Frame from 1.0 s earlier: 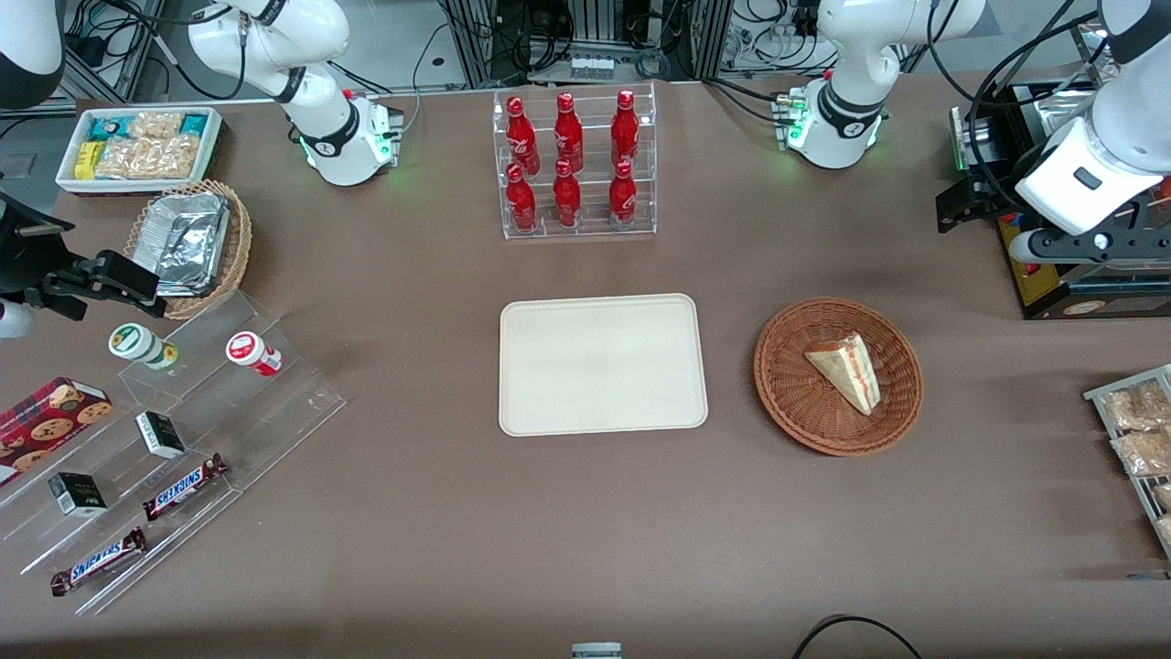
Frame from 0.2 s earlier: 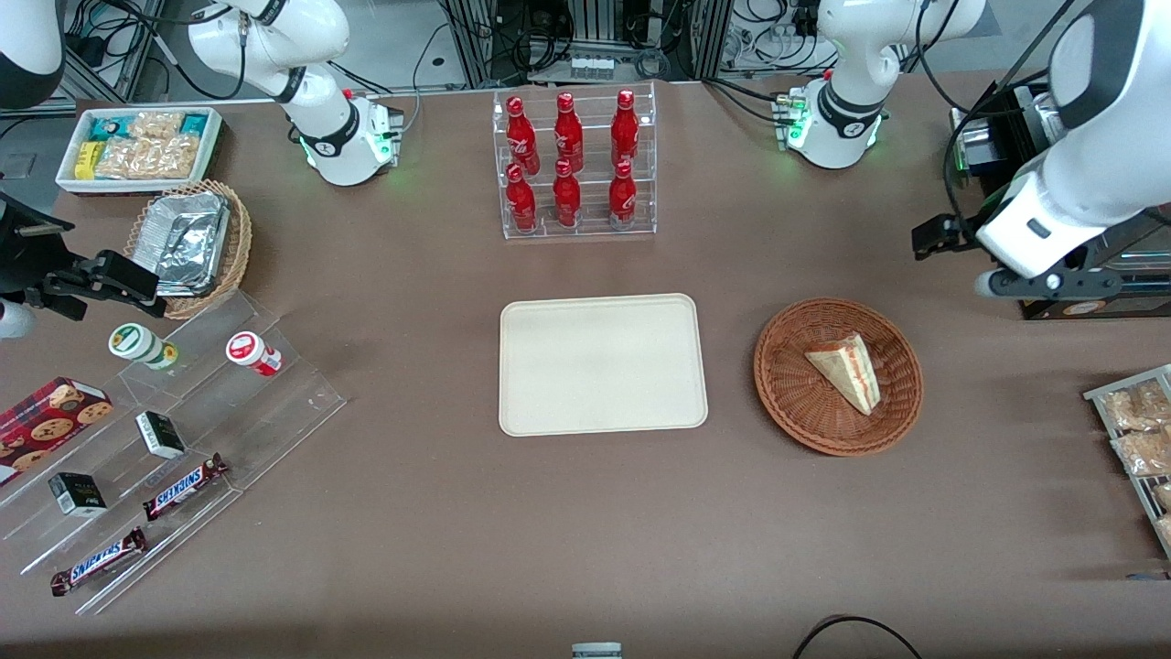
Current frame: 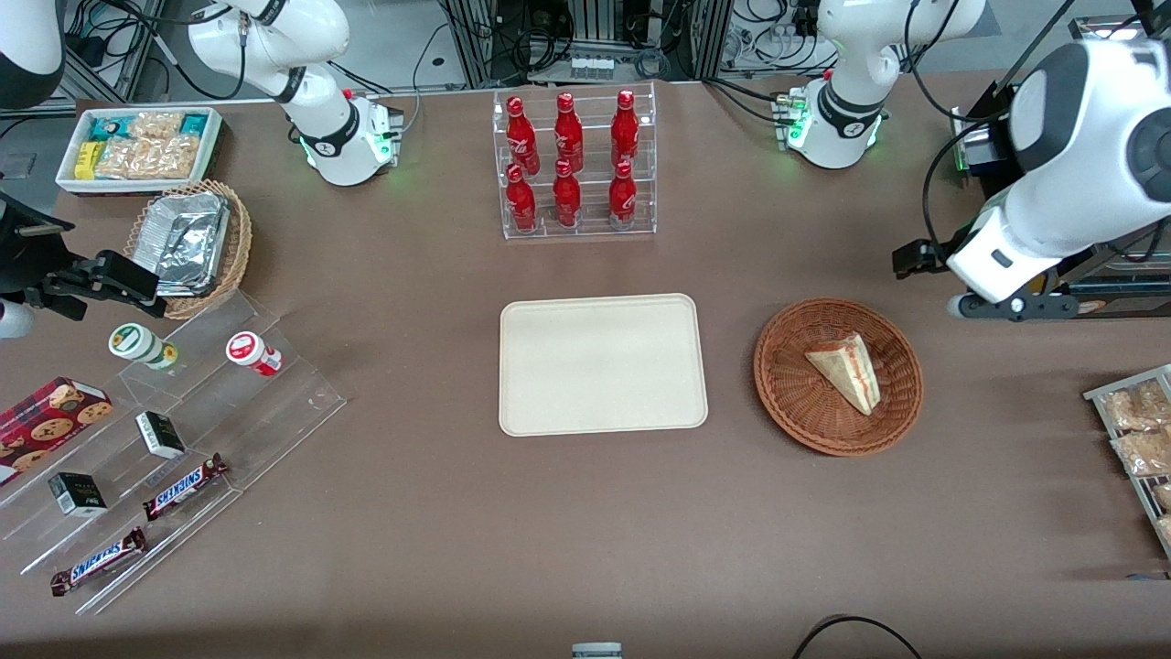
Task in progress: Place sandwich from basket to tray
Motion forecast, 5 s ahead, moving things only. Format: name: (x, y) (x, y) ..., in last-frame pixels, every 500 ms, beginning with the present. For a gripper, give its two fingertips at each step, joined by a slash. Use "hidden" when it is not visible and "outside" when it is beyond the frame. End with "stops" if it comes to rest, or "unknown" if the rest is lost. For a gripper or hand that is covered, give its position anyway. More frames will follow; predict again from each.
triangular sandwich: (845, 372) (845, 372) (845, 372) (845, 372) (845, 372) (845, 372) (845, 372) (845, 372) (843, 377) (823, 364) (742, 371)
gripper: (902, 273)/(967, 273) (872, 307)/(930, 307) (865, 322)/(919, 317) (861, 342)/(906, 321) (848, 352)/(885, 322) (838, 357)/(871, 325) (829, 365)/(861, 332) (828, 368)/(855, 339) (835, 361)/(842, 354) (817, 344)/(825, 339) (739, 343)/(748, 340)

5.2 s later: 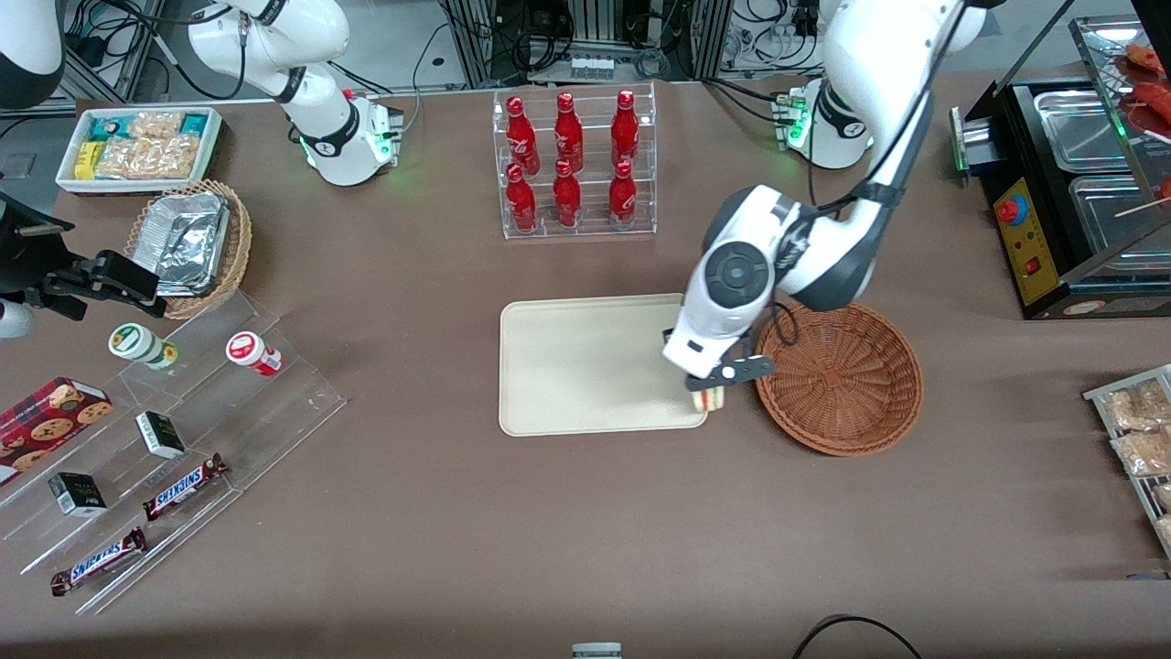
triangular sandwich: (706, 373) (644, 373) (611, 371) (602, 367) stops
gripper: (702, 344)/(711, 342) (631, 346)/(639, 345) (602, 341)/(611, 340) (598, 343)/(606, 341) (592, 348)/(605, 345) (570, 349)/(615, 339) (573, 341)/(624, 329) (616, 334)/(672, 322) (706, 333)/(767, 323) (787, 331)/(851, 329) (857, 314)/(923, 312)

